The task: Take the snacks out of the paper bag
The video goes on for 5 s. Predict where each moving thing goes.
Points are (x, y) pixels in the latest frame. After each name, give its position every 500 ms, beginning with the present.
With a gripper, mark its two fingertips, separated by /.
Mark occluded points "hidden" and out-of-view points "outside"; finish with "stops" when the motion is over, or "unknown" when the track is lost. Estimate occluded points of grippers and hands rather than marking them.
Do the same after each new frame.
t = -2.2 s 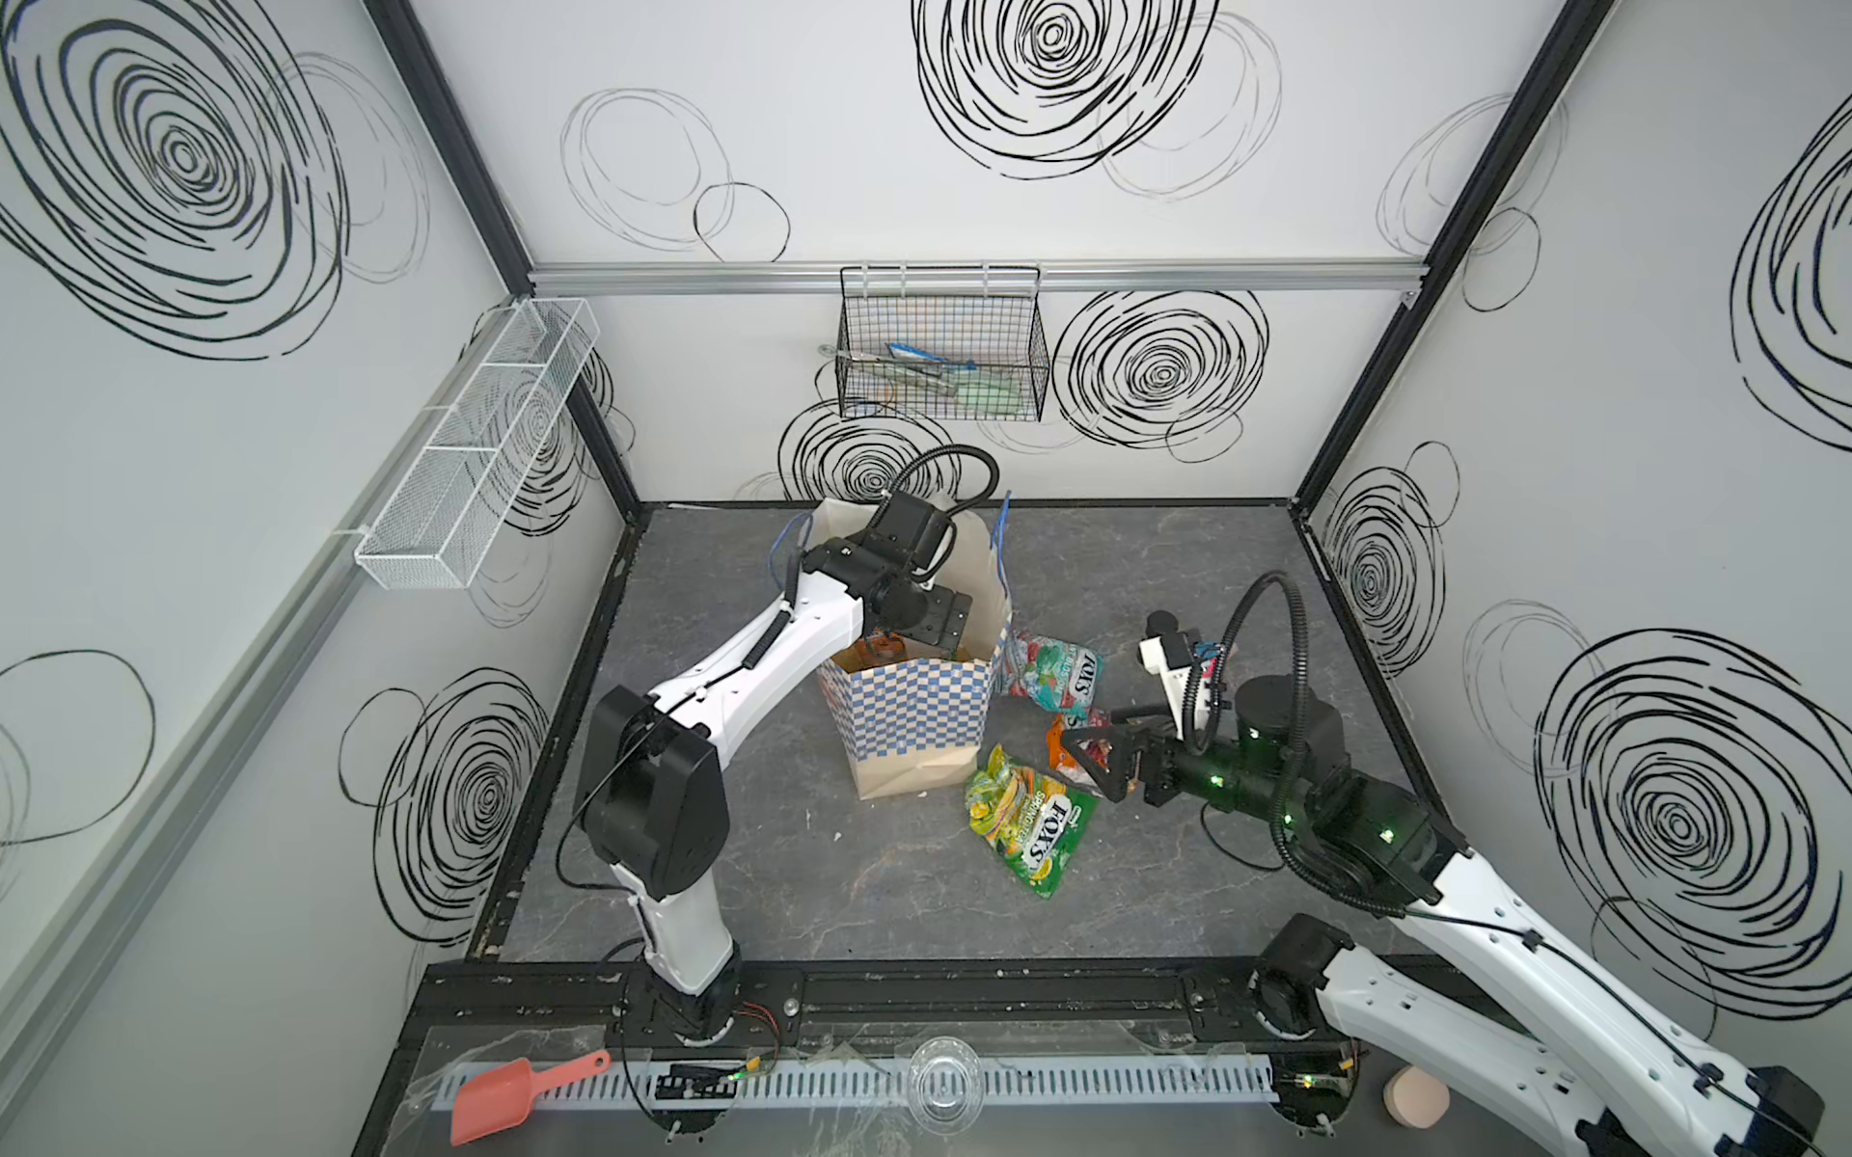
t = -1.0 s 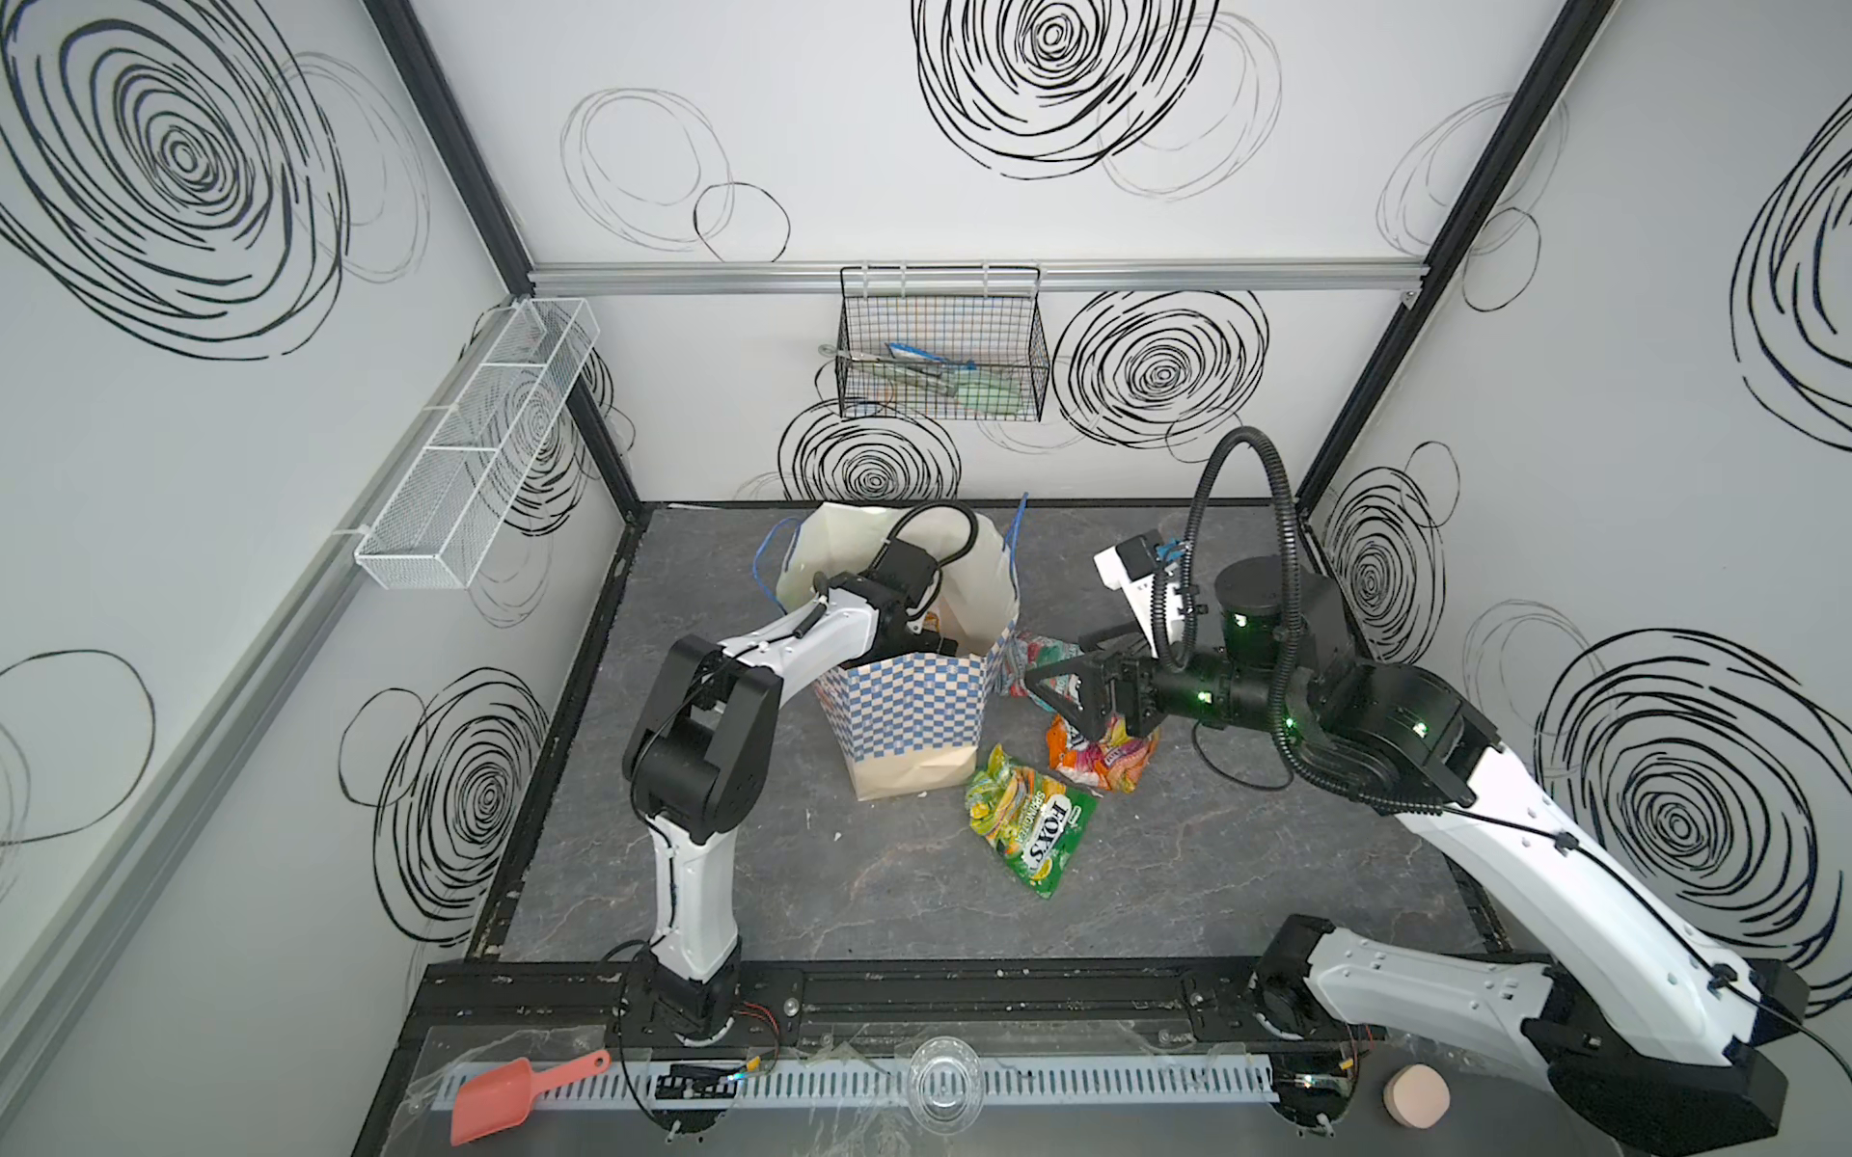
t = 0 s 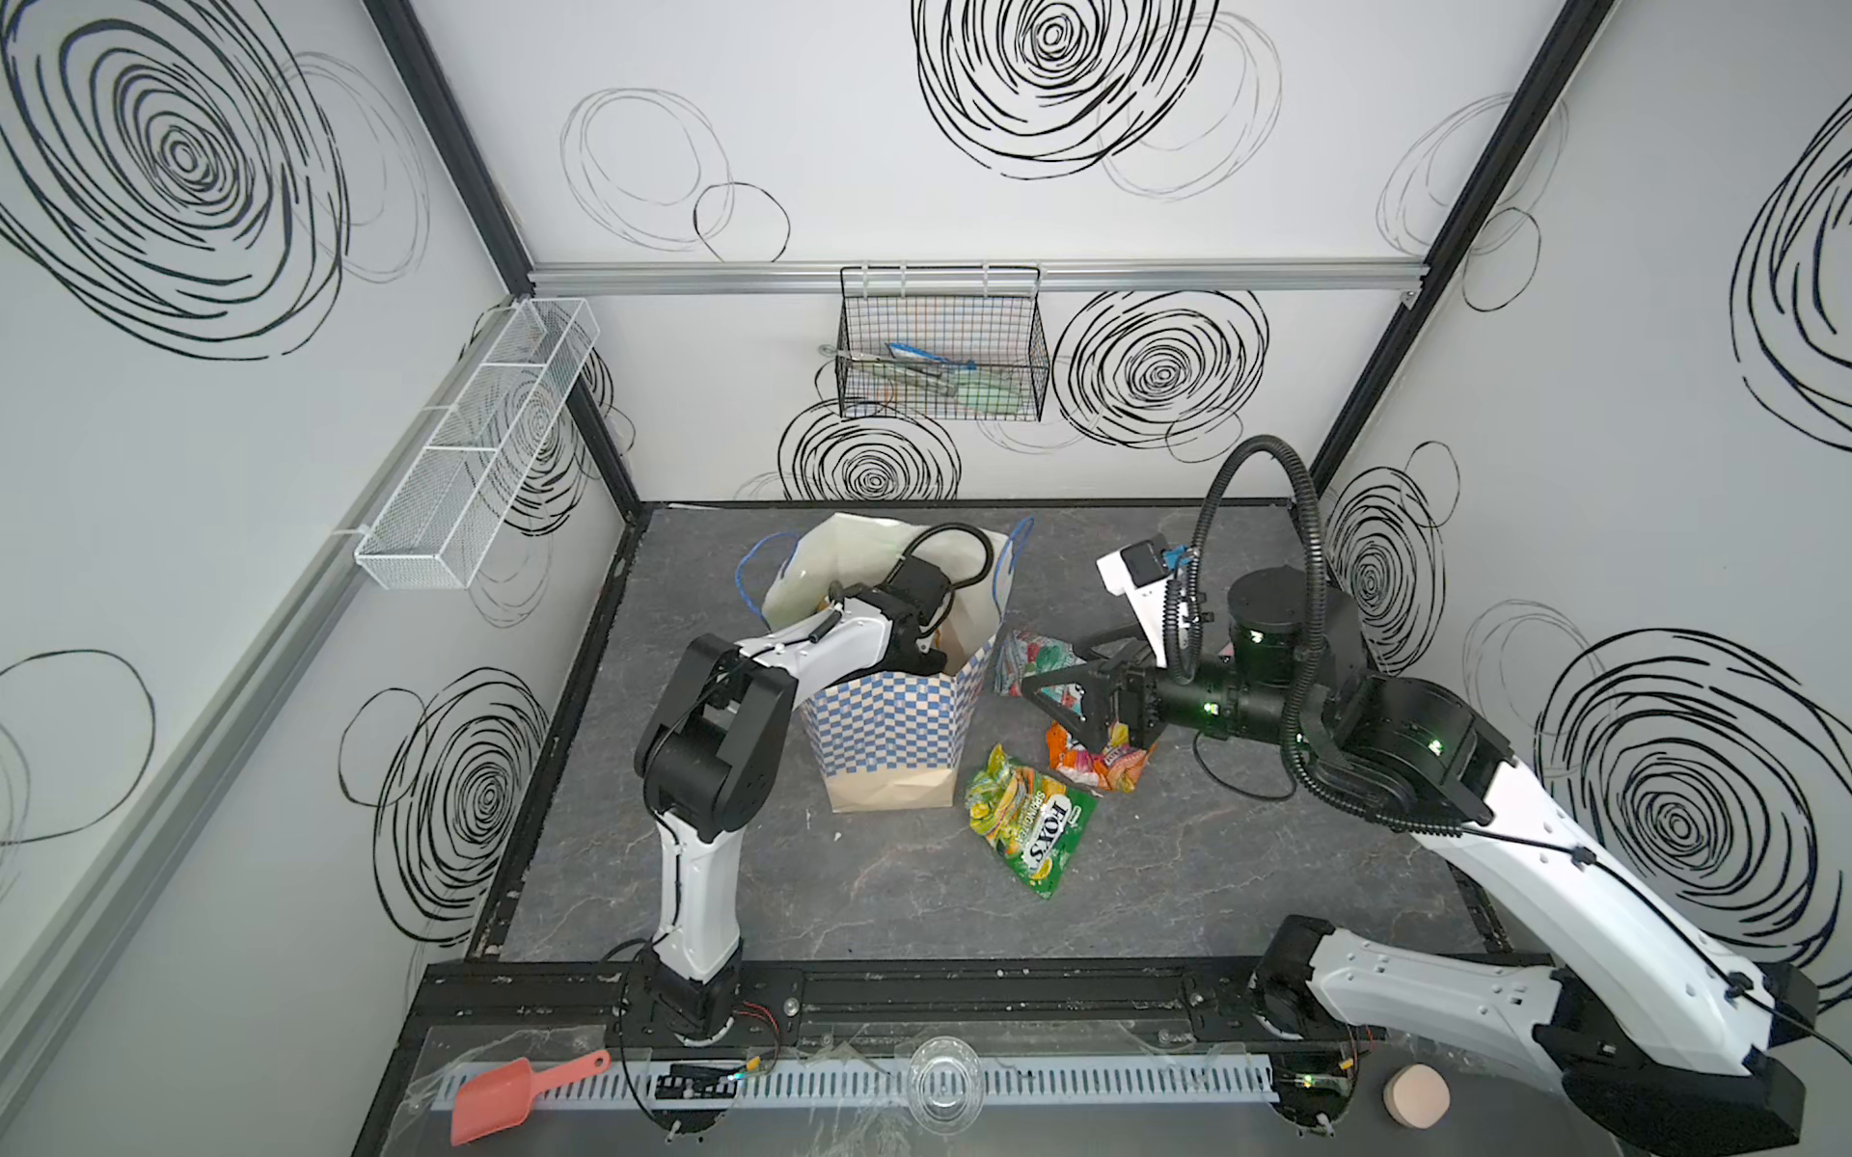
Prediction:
green and orange snack packet: hidden hidden (894, 674) (895, 642) (877, 618) (869, 574) (979, 586) (1160, 606) (1198, 673) (1204, 763) (1211, 766)
robot's left gripper: (900, 688)/(926, 697) (907, 689)/(907, 689) (916, 627)/(917, 627) (916, 570)/(916, 570) (887, 540)/(887, 540) (868, 469)/(868, 469) (987, 478)/(987, 478) (1173, 501)/(1173, 501) (1203, 588)/(1203, 589) (1232, 701)/(1232, 702) (1208, 679)/(1246, 708)
robot's right gripper: (1026, 687)/(1073, 648) (1038, 680)/(1087, 641) (1040, 681)/(1090, 643) (1038, 680)/(1088, 643) (1034, 679)/(1084, 643) (1032, 679)/(1084, 644) (1070, 686)/(1130, 658) (1163, 699)/(1223, 687) (1219, 735)/(1275, 734) (1224, 769)/(1279, 770) (1223, 769)/(1277, 771)

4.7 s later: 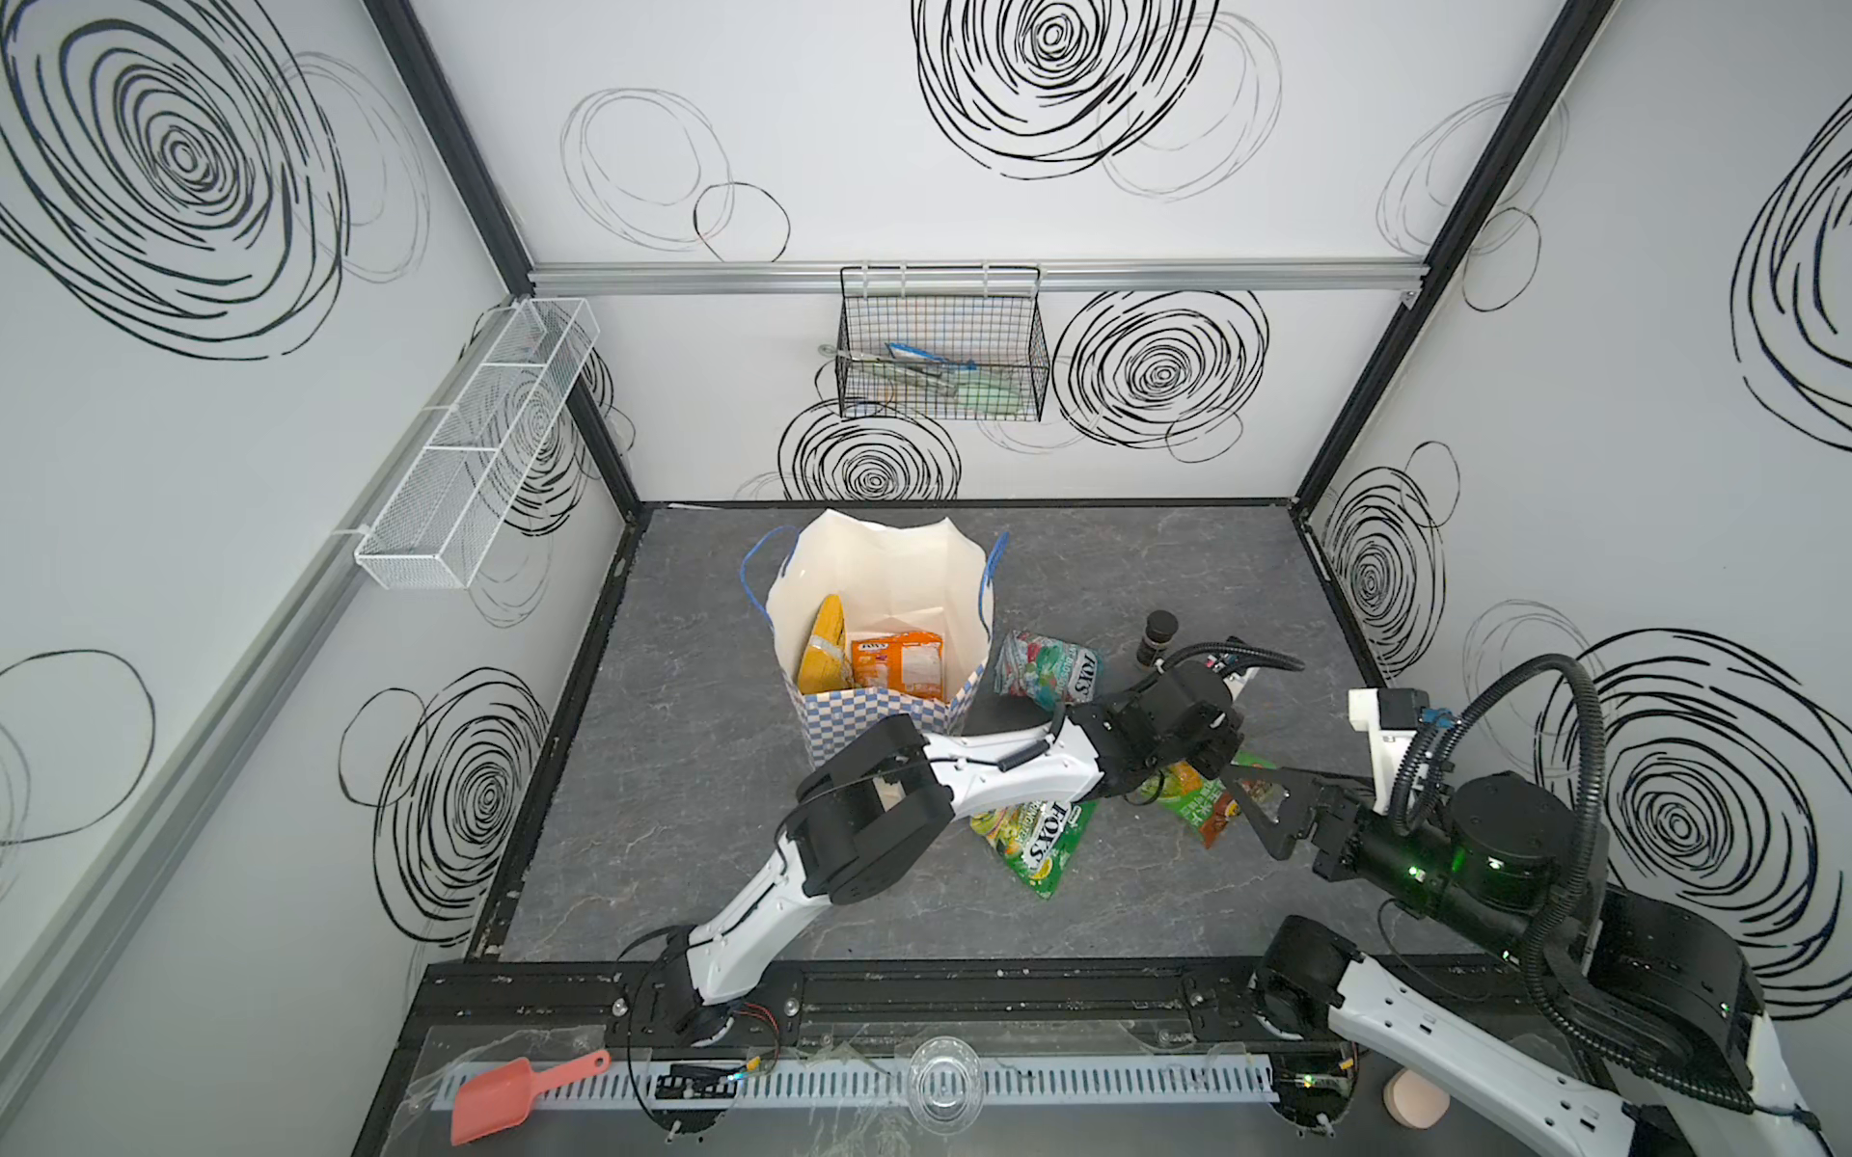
green and orange snack packet: (1201, 793) (1221, 744) (1206, 745) (1185, 734) (1172, 736) (1185, 743) (1205, 743) (1207, 743) (1207, 743) hidden (1215, 738)
robot's left gripper: (1227, 706)/(1244, 719) (1206, 626)/(1257, 661) (1181, 642)/(1242, 687) (1175, 638)/(1223, 662) (1191, 643)/(1227, 654) (1175, 625)/(1228, 640) (1019, 508)/(1097, 561) (771, 540)/(859, 552) (709, 595)/(778, 575) (740, 594)/(768, 585) (756, 589)/(765, 586)
robot's right gripper: (1223, 769)/(1277, 771) (1222, 765)/(1276, 767) (1204, 756)/(1257, 760) (1180, 745)/(1243, 756) (1164, 699)/(1214, 724) (1182, 705)/(1220, 732) (1190, 685)/(1239, 707) (983, 627)/(1046, 592) (833, 589)/(897, 551) (836, 649)/(892, 619) (839, 707)/(894, 673)

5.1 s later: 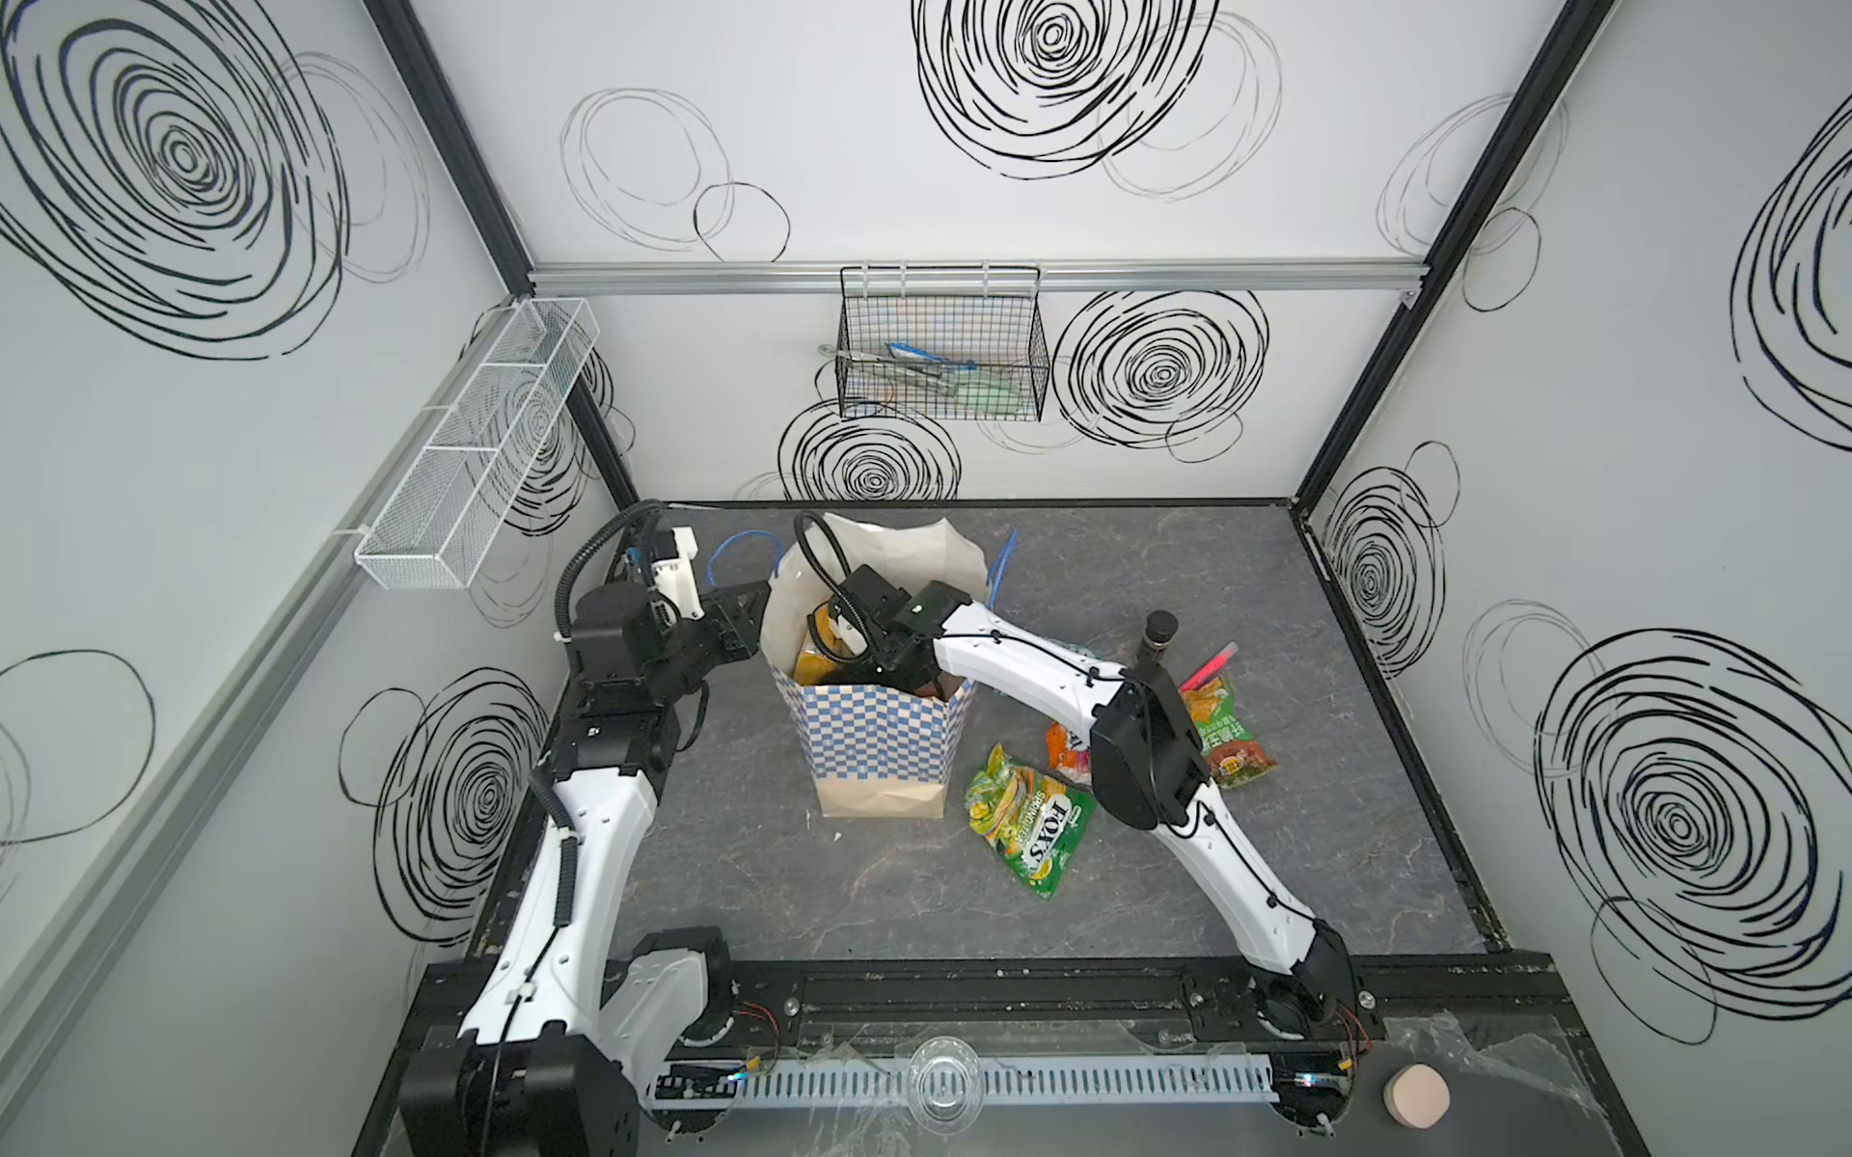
orange and white snack packet: hidden hidden hidden (906, 697) (904, 682) (894, 637) (882, 581) (896, 513) (950, 505) (1019, 541) (1065, 567)
robot's left gripper: (759, 589)/(768, 587) (765, 589)/(773, 587) (767, 589)/(776, 587) (767, 590)/(776, 587) (769, 591)/(777, 589) (769, 591)/(778, 589) (760, 583)/(802, 574) (713, 513)/(785, 510) (920, 587)/(974, 644) (1042, 676)/(1098, 758) (1020, 670)/(1078, 749)
robot's right gripper: (841, 710)/(896, 677) (849, 721)/(898, 693) (870, 708)/(880, 703) (874, 703)/(883, 698) (870, 644)/(880, 639) (878, 563)/(888, 558) (873, 540)/(883, 535) (866, 442)/(877, 437) (1135, 419)/(1146, 417) (1145, 526)/(1153, 527) (1064, 508)/(1070, 509)

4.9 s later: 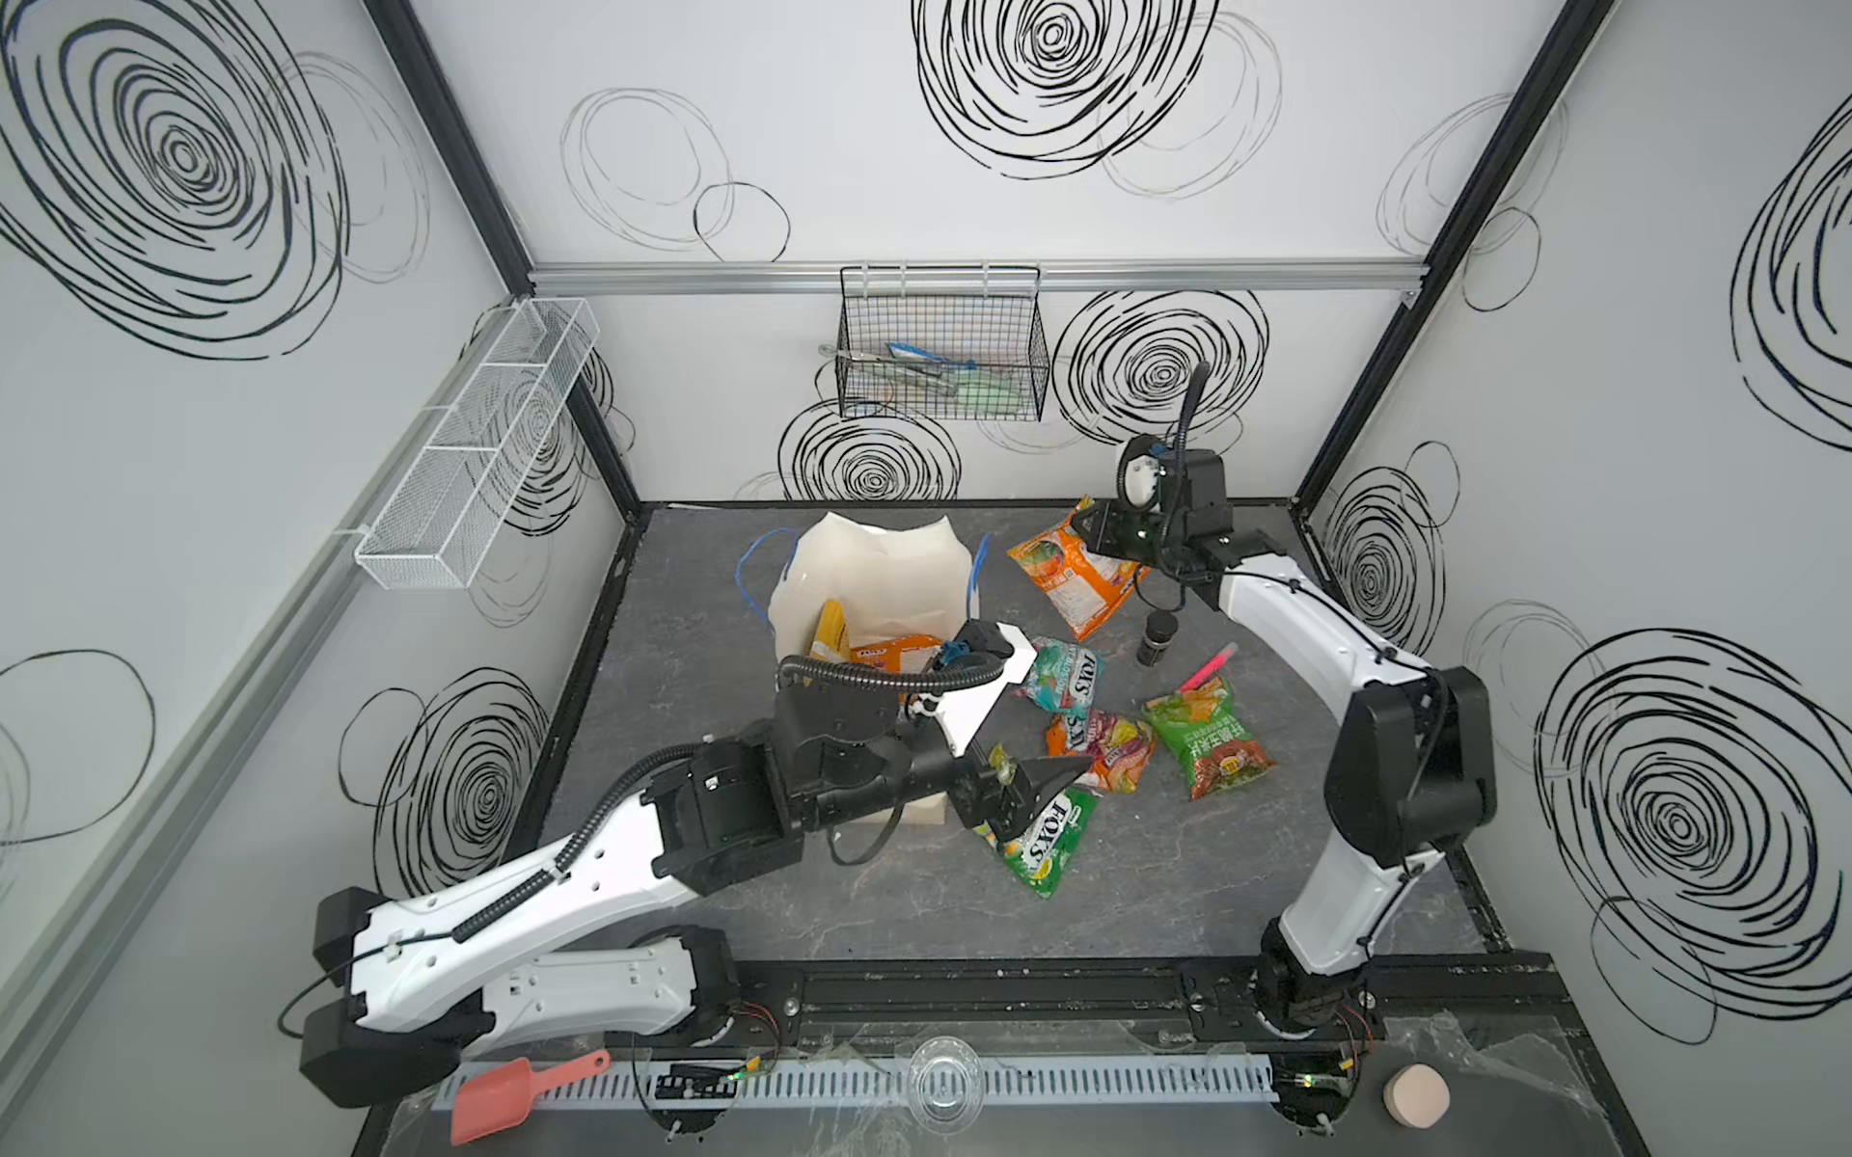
orange and white snack packet: (1074, 570) (1037, 574) (1020, 592) stops
robot's left gripper: (1029, 676)/(1087, 757) (979, 645)/(1040, 715) (971, 653)/(1031, 722) (930, 633)/(996, 689) (840, 542)/(915, 560) (866, 584)/(927, 602) (870, 643)/(930, 665) (863, 672)/(922, 696) (856, 690)/(915, 714) (879, 699)/(904, 708) (885, 697)/(896, 701)
robot's right gripper: (1076, 516)/(1083, 517) (1031, 527)/(1039, 530) (1040, 501)/(1069, 508) (1069, 488)/(1127, 470) (969, 668)/(1021, 610) (999, 706)/(1052, 650) (1006, 715)/(1060, 660) (1011, 717)/(1064, 663) (1021, 719)/(1073, 666) (1019, 721)/(1070, 669) (999, 723)/(1052, 675)

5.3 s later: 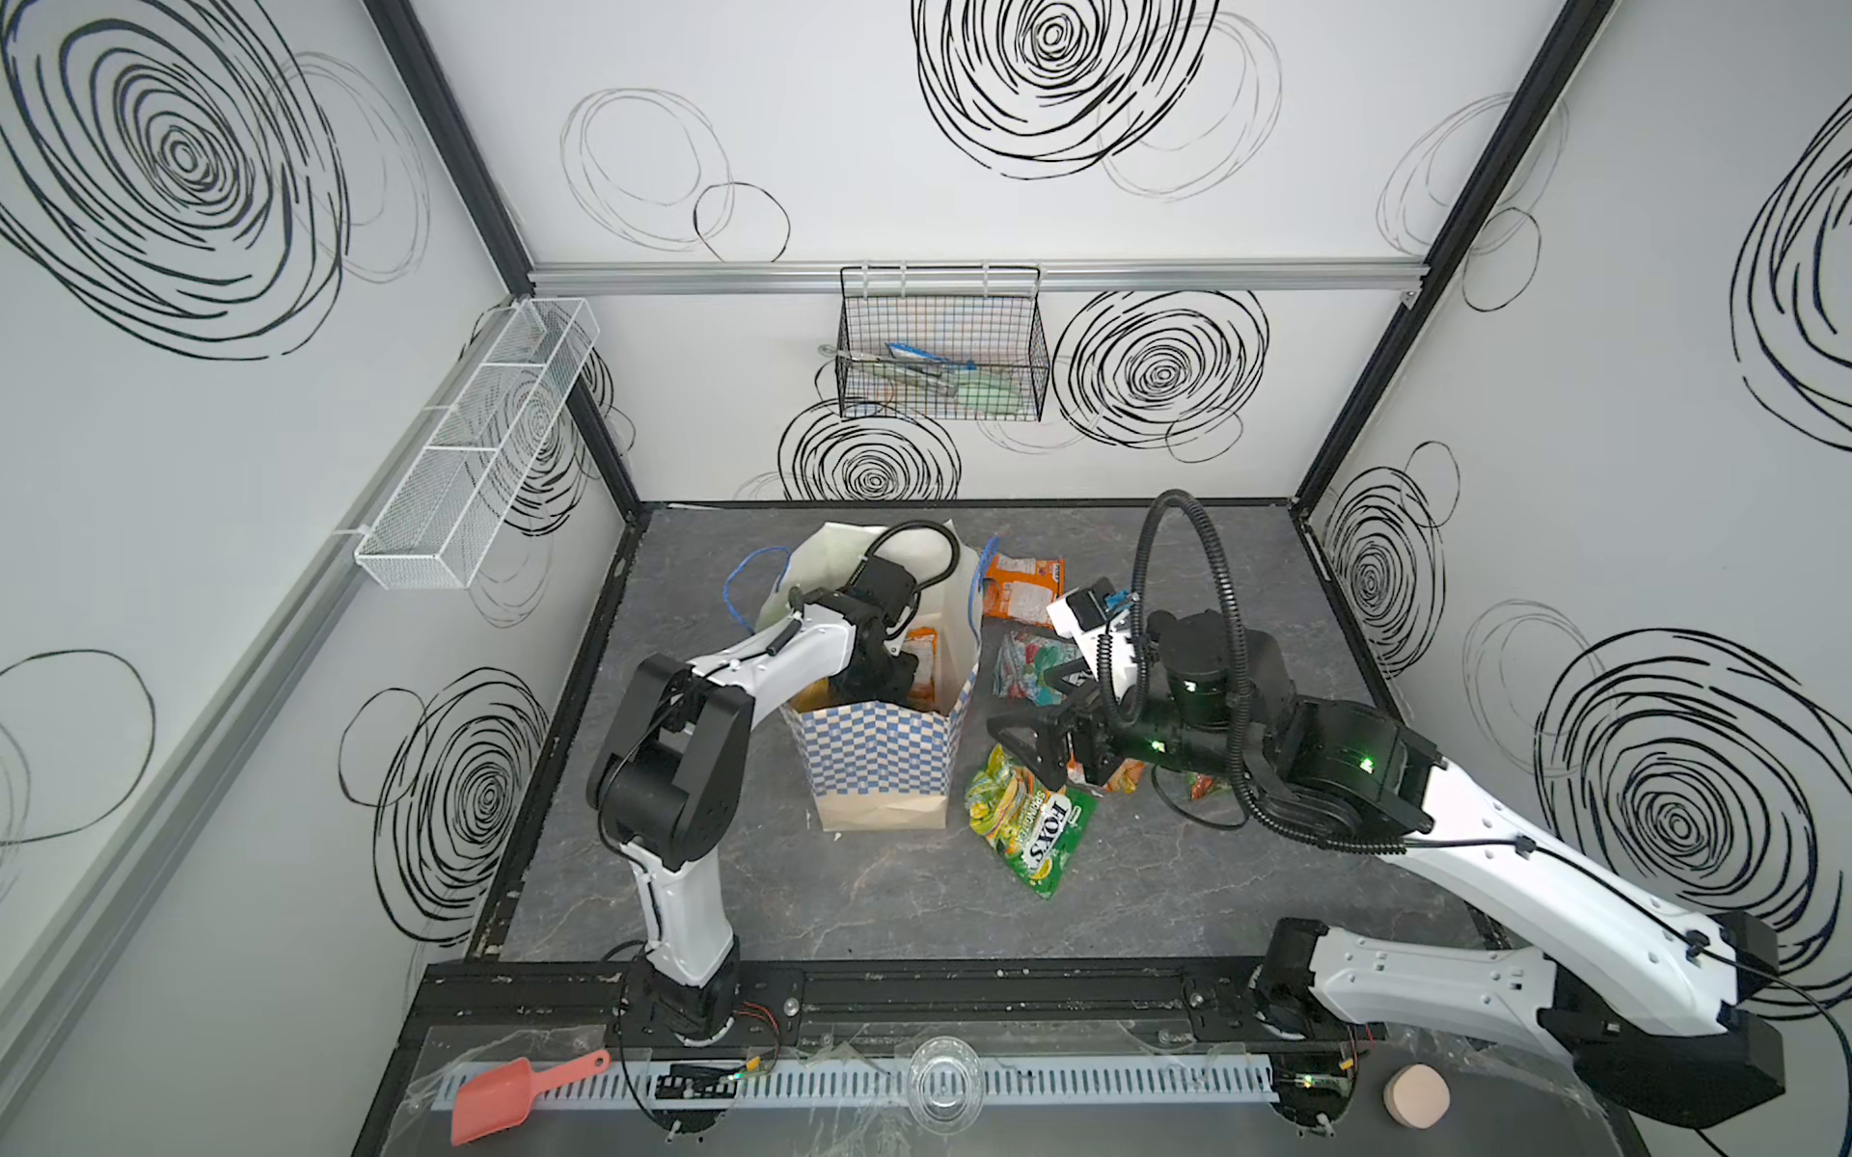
orange snack packet: (903, 665) (894, 610) (884, 553) (868, 506) (1021, 520) (1153, 536) (1144, 567) (1131, 600) (1117, 626) stops
robot's left gripper: (884, 689)/(894, 692) (878, 622)/(888, 624) (866, 563)/(877, 565) (844, 523)/(855, 525) (935, 496)/(948, 502) (1122, 536)/(1134, 543) (1118, 554)/(1127, 556) (1113, 598)/(1121, 600) (1111, 559)/(1135, 563) (1067, 419)/(1099, 423) (721, 484)/(764, 480)
robot's right gripper: (991, 725)/(1045, 678) (989, 725)/(1043, 679) (987, 723)/(1040, 676) (987, 716)/(1041, 670) (1037, 679)/(1102, 643) (1133, 727)/(1199, 714) (1154, 744)/(1219, 737) (1158, 744)/(1222, 738) (1153, 741)/(1217, 735) (1146, 734)/(1210, 728) (1081, 681)/(1150, 665)

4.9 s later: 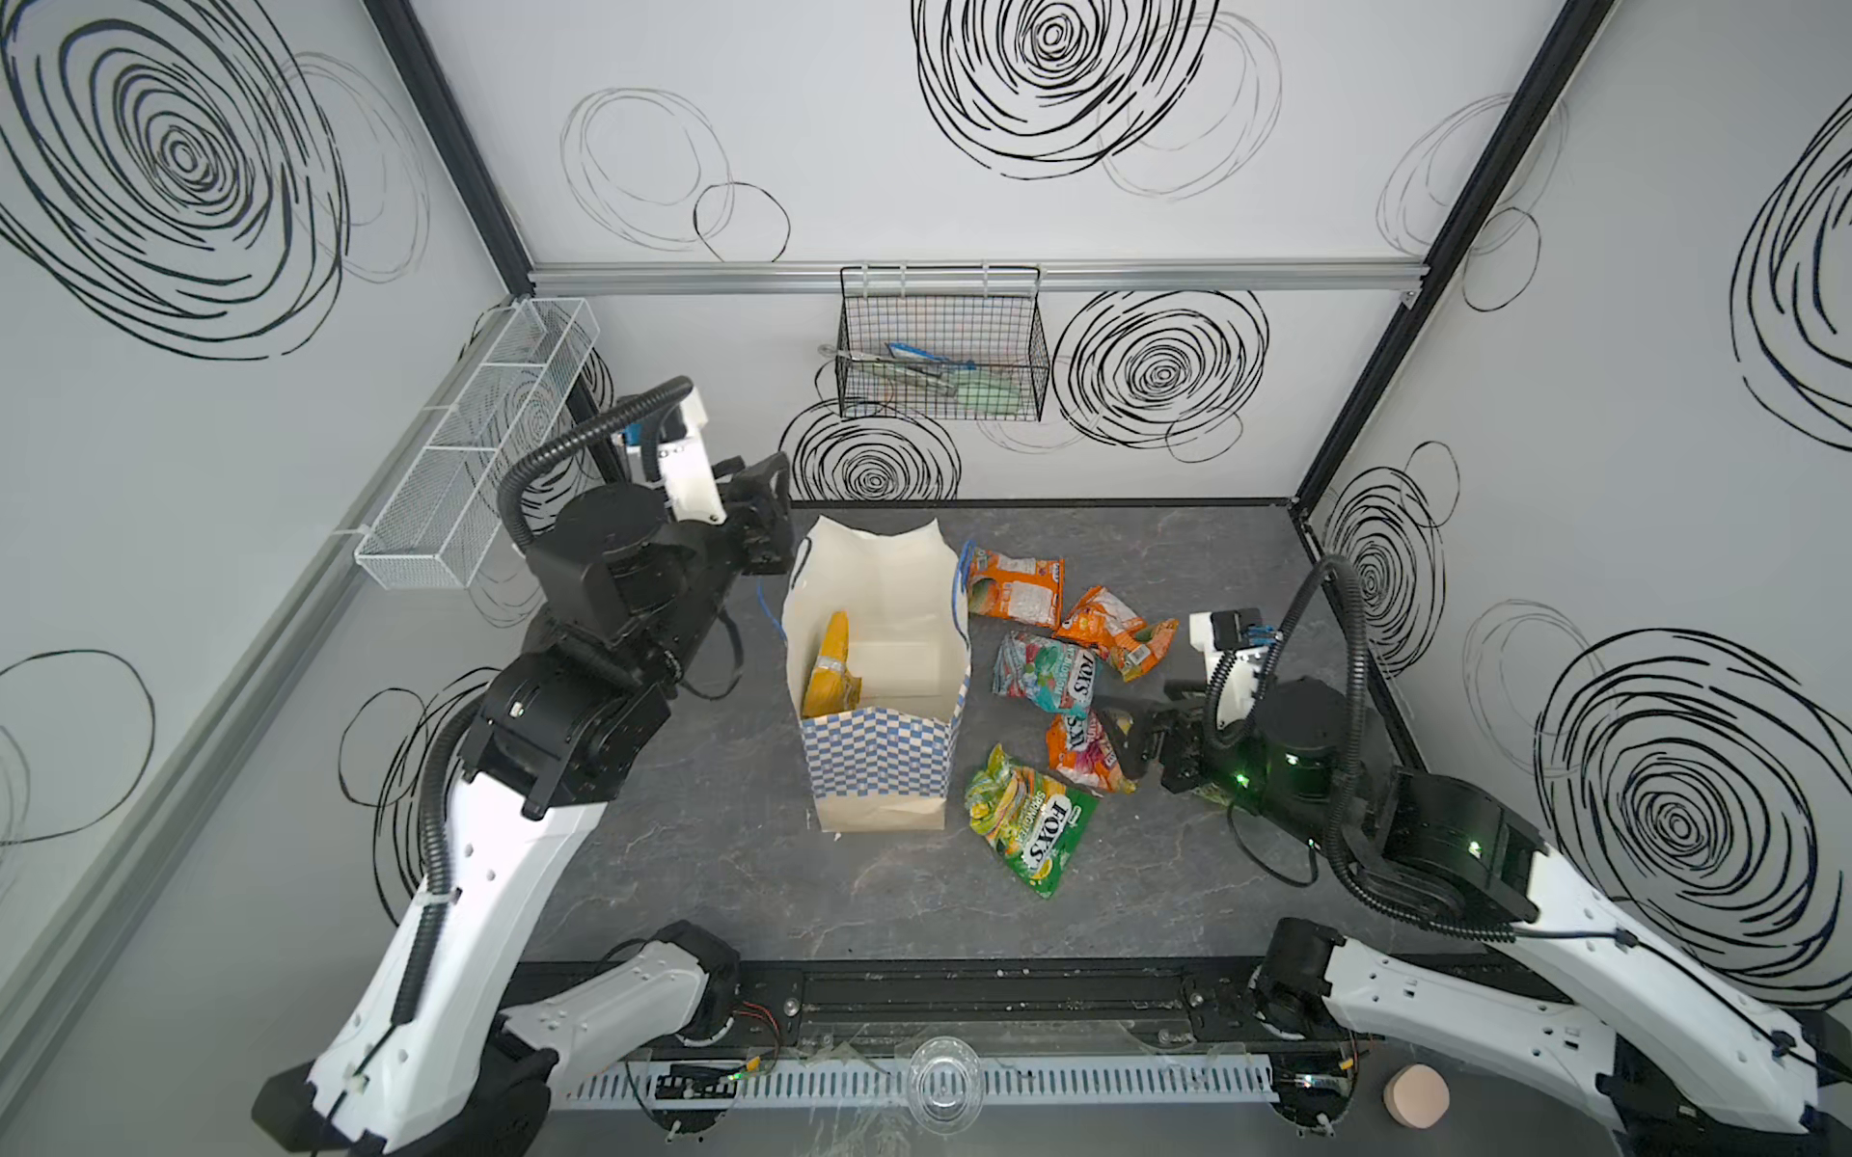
yellow snack packet: (830, 668) (830, 668) (830, 668) (830, 669) (830, 671) (830, 673) (832, 674) (835, 671) (840, 654) (847, 621) (854, 590)
robot's left gripper: (752, 462)/(791, 460) (762, 571)/(816, 564) (761, 556)/(786, 552) (758, 568)/(758, 568) (763, 568)/(763, 568) (764, 567)/(764, 567) (753, 571)/(775, 564) (746, 574)/(783, 562) stops
robot's right gripper: (1096, 697)/(1164, 684) (927, 557)/(999, 523) (802, 612)/(867, 569) (803, 647)/(864, 606) (814, 694)/(871, 657) (831, 738)/(886, 707) (846, 735)/(864, 726) (856, 720)/(866, 715) (854, 684)/(863, 679) (852, 642)/(861, 638) (874, 595)/(882, 591)

